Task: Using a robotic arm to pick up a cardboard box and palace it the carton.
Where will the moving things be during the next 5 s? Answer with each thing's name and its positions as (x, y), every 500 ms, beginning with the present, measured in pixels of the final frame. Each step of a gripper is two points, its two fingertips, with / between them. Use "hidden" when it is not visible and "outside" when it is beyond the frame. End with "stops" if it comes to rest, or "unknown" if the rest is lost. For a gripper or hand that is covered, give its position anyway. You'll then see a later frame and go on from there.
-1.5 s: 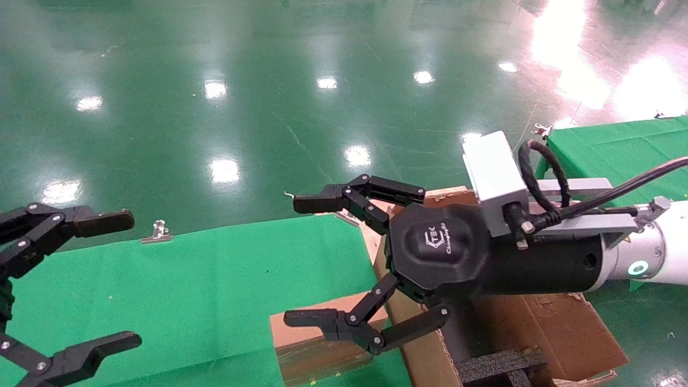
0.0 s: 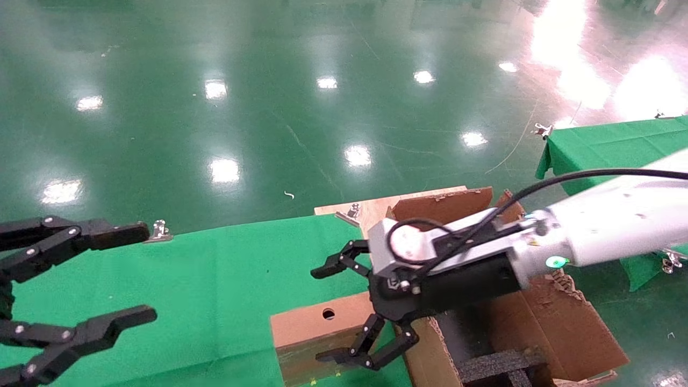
small brown cardboard box: (327, 338) (327, 338) (327, 338) (327, 338) (327, 338) (327, 342) (371, 266) (415, 189) (452, 200) (488, 232) (513, 253)
robot's left gripper: (94, 321)/(87, 240) (104, 295)/(100, 257) (106, 280)/(105, 270) (105, 285)/(104, 266) (100, 307)/(95, 249) (87, 330)/(80, 235) (81, 338)/(74, 231) stops
robot's right gripper: (320, 341)/(316, 276) (338, 338)/(329, 286) (357, 341)/(341, 294) (358, 341)/(341, 296) (352, 337)/(341, 303) (343, 314)/(338, 297) (352, 206)/(349, 191) (424, 165)/(423, 151) (529, 209)/(529, 196) (541, 239)/(542, 227) (542, 238)/(546, 229)

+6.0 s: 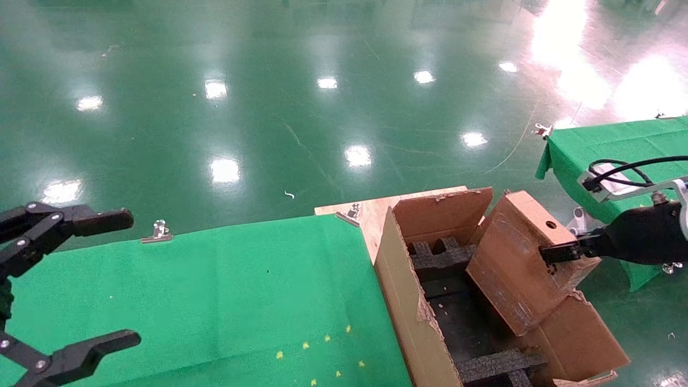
small brown cardboard box: (531, 262) (534, 270) (528, 278) (518, 286) (511, 296) (505, 303) (501, 309) (498, 314) (496, 316) stops
robot's right gripper: (548, 250)/(558, 247) (549, 258)/(559, 256) (537, 267)/(547, 265) (521, 279)/(530, 277) (509, 292)/(517, 290) (504, 306)/(512, 303) (503, 308)/(512, 306) (503, 298)/(520, 293) (477, 240)/(506, 231) (419, 202)/(449, 189) (398, 203)/(425, 189)

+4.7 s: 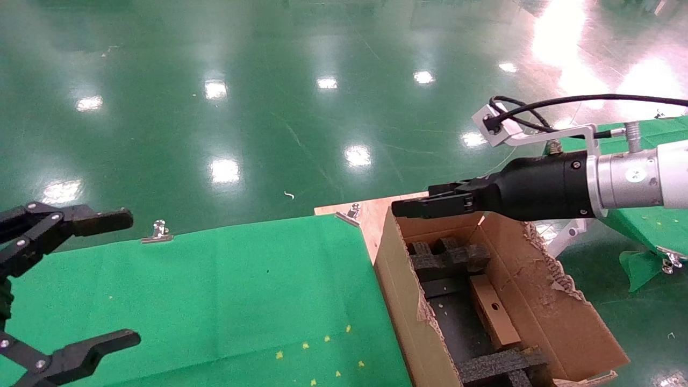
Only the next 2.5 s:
robot's right gripper: (406, 200)/(435, 188) (386, 208)/(412, 190) (345, 227)/(366, 197) (314, 251)/(329, 203) (299, 278)/(307, 207) (302, 300)/(305, 209)

